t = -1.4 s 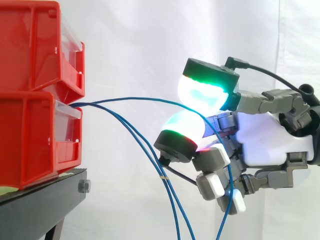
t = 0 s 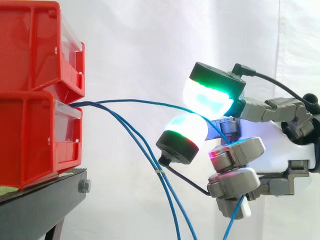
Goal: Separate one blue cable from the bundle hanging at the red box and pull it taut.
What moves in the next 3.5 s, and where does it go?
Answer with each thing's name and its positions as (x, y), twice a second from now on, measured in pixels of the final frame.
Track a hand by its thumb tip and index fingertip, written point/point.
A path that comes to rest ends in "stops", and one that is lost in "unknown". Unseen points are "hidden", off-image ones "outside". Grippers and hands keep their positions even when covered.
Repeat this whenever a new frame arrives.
single blue cable: (195, 113) (197, 119) (198, 123) (198, 127) (198, 130) stops
tied blue cable bundle: (150, 154) (131, 157) stops
five-fingered robot hand: (195, 106)/(181, 122) (197, 112)/(182, 125) (199, 117)/(185, 131) (202, 122)/(188, 136) stops

